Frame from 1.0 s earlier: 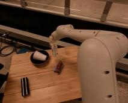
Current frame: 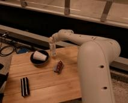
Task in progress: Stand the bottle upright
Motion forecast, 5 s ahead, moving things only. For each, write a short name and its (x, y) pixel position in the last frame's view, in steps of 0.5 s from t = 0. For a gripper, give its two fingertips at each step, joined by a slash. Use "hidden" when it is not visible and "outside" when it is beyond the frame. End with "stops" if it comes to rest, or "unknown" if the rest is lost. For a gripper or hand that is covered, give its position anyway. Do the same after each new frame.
robot's right gripper: (50, 40)/(51, 40) (50, 40)/(50, 40) (51, 38)/(52, 38) (52, 39)/(52, 39) (49, 41)/(55, 39) (49, 41)/(54, 39) (52, 39)/(52, 39) (49, 40)/(55, 38) (51, 39)/(54, 38) (51, 40)/(53, 39) (49, 40)/(55, 38)

